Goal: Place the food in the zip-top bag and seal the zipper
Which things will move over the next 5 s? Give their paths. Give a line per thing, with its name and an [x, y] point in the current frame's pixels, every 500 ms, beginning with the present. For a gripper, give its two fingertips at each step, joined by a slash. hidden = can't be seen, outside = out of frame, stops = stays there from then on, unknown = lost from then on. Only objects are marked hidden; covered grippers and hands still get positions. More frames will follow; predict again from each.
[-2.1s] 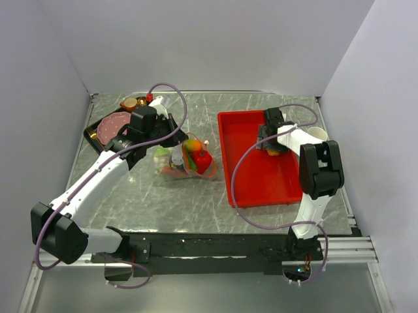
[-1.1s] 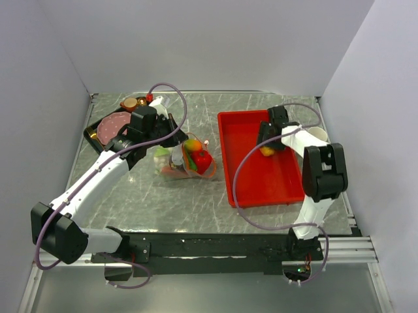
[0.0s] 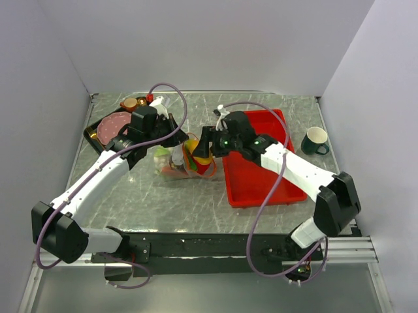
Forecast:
yellow toy fruit: [203, 155] [195, 150] [194, 145] [193, 147] [192, 146] [191, 145] [190, 147] [191, 147] [191, 148] stops
robot's right gripper: [194, 153]/[206, 152] [186, 148]/[199, 148] [182, 147]/[198, 147] [194, 144]/[207, 142] [199, 152]/[199, 152] [190, 153]/[190, 153] [204, 145]/[211, 144] [208, 153]/[215, 152] [208, 158]/[213, 158] [210, 161]/[214, 160] [212, 162]/[212, 162]

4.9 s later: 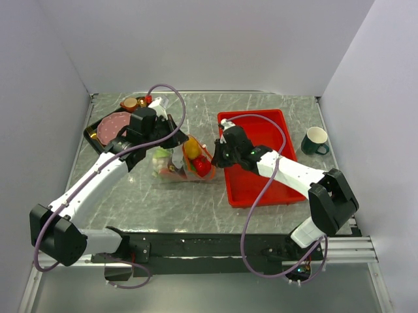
yellow toy fruit: [192, 149] [197, 151] [195, 143] [178, 129] [164, 130] [160, 138] [165, 136] [164, 133] [163, 130] [171, 134] [182, 140]
clear zip-top bag with orange zipper: [184, 161] [186, 163] [193, 155] [184, 138] [172, 141] [167, 148] [172, 148] [170, 147] [167, 146] [170, 151] [175, 160]
red toy bell pepper: [202, 166] [203, 168] [202, 157] [184, 144] [171, 144] [163, 153] [167, 151] [168, 146] [170, 141] [178, 147] [189, 155]
robot's left gripper: [188, 138]/[188, 138] [196, 149]/[196, 149] [198, 143]/[198, 143] [158, 116]/[158, 116] [162, 121]/[162, 121] [159, 128]/[159, 128] [141, 134]/[156, 127] [147, 145]/[152, 143] [157, 133]/[157, 133] [160, 137]/[160, 137] [193, 160]/[193, 160]
robot's right gripper: [212, 162]/[212, 162] [208, 158]/[208, 158] [207, 148]/[207, 148] [195, 114]/[195, 114] [189, 121]/[189, 121] [184, 132]/[184, 132] [185, 132]/[185, 132] [185, 132]/[185, 132] [183, 131]/[183, 131] [173, 134]/[173, 134] [192, 156]/[192, 156]

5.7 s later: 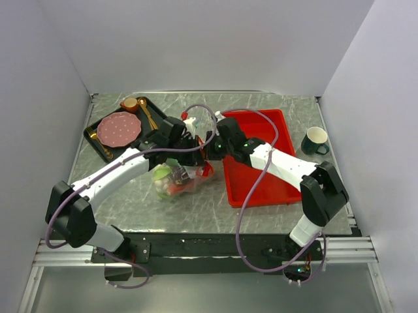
clear zip-top bag with orange zipper: [183, 171] [184, 168] [185, 166] [185, 165] [186, 168] [184, 173] [184, 172] [186, 167] [187, 166] [187, 165] [191, 164]
robot's left gripper: [205, 164]/[205, 164] [199, 159]/[199, 159] [195, 156]/[195, 156] [196, 156]/[196, 156] [197, 178]/[197, 178] [199, 192]/[199, 192] [197, 176]/[206, 179] [159, 133]/[175, 132] [186, 132]/[194, 131] [196, 136]/[199, 135] [198, 134]/[198, 134]
robot's right gripper: [199, 156]/[199, 156] [207, 151]/[207, 151] [203, 152]/[203, 152] [201, 155]/[201, 155] [208, 157]/[208, 157] [212, 156]/[212, 156] [209, 153]/[209, 153] [210, 153]/[210, 153] [211, 149]/[211, 149] [210, 148]/[210, 148] [210, 146]/[210, 146]

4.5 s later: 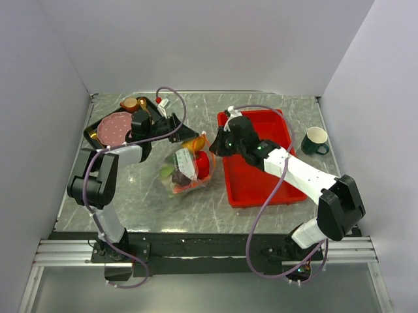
clear zip-top bag with orange zipper: [187, 165] [191, 164] [191, 164] [191, 164] [191, 164] [192, 161] stops
red toy bell pepper: [201, 164] [205, 164] [205, 165] [205, 165] [206, 165] [206, 164] [207, 164] stops
robot's right gripper: [210, 148]/[210, 148] [210, 146]/[210, 146] [209, 146]/[209, 146] [209, 146]/[209, 146] [209, 145]/[209, 145] [207, 139]/[207, 139] [206, 139]/[206, 139] [204, 137]/[207, 136] [199, 117]/[204, 117] [194, 127]/[198, 126] [193, 126]/[197, 125]

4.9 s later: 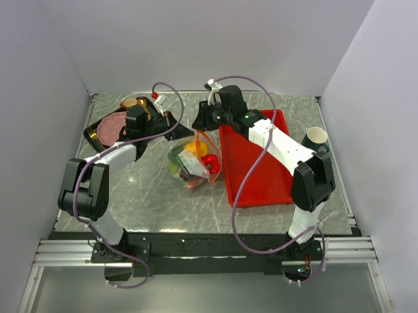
yellow toy fruit: [197, 149] [197, 149] [196, 148] [195, 148] [195, 148] [195, 148] [196, 148] [197, 146] [198, 145] [204, 145] [207, 145]
clear zip-top bag with orange zipper: [194, 159] [194, 160] [195, 159] [194, 158] [194, 158] [194, 158] [194, 158] [195, 157] [196, 155] [205, 156] [209, 155]
red toy bell pepper: [210, 164] [210, 164] [209, 162] [208, 161] [208, 162] [208, 162] [208, 162] [208, 161] [209, 160] [218, 158] [223, 156]
robot's left gripper: [194, 133]/[194, 133] [194, 133]/[194, 133] [194, 131]/[194, 131] [190, 126]/[191, 125] [192, 129]/[192, 129] [194, 129]/[195, 129] [197, 129]/[197, 129] [195, 126]/[195, 126] [194, 124]/[194, 124] [193, 124]/[193, 124] [190, 122]/[190, 122]
robot's right gripper: [193, 126]/[197, 125] [195, 126]/[195, 126] [195, 127]/[195, 127] [195, 126]/[195, 126] [195, 125]/[195, 125] [195, 126]/[195, 126] [196, 126]/[196, 126] [197, 127]/[197, 127] [200, 130]/[200, 130] [204, 132]/[204, 132] [206, 132]/[206, 132]

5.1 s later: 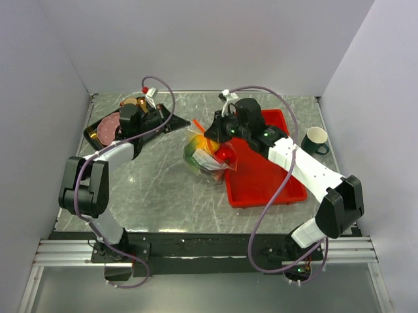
robot's left gripper: [189, 122]/[189, 122] [178, 115]/[179, 115] [192, 131]/[191, 128] [193, 131]/[192, 128] [189, 133]/[188, 129] [203, 135]/[202, 132] [204, 132]/[204, 132] [198, 129]/[198, 129] [197, 132]/[197, 132] [195, 133]/[195, 133] [189, 128]/[189, 128]

